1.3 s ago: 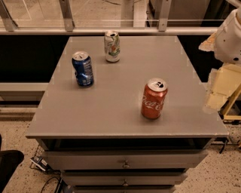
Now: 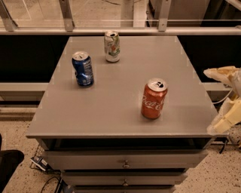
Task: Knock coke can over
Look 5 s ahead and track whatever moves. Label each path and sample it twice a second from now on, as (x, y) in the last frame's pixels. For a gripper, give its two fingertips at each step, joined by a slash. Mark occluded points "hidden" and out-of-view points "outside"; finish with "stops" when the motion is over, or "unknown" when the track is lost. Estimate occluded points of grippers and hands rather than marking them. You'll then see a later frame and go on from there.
red Coca-Cola can: (154, 99) (154, 99) (154, 99) (154, 99) (154, 99) (154, 99) (154, 99) (154, 99) (154, 97) (153, 96) (153, 94)
robot gripper: (204, 72)/(209, 131) (197, 72)/(199, 127) (192, 69)/(192, 123) (184, 66)/(181, 119) (175, 65)/(171, 116) (167, 66)/(161, 115) (160, 70)/(153, 119) (152, 82)/(146, 111) (149, 86)/(143, 104) (148, 85)/(143, 102) (148, 84)/(143, 100)

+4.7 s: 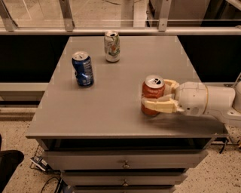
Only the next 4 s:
red Coca-Cola can: (153, 96) (153, 93) (156, 87) (157, 83) (153, 89) (153, 99) (152, 103) (153, 104) (154, 106)
robot gripper: (148, 85)/(142, 101) (148, 83)/(144, 100) (150, 78)/(147, 95) (150, 75)/(148, 93) (146, 79)/(144, 100) (145, 88)/(144, 110) (145, 92)/(144, 114) (145, 91)/(144, 116) (146, 91)/(145, 119)

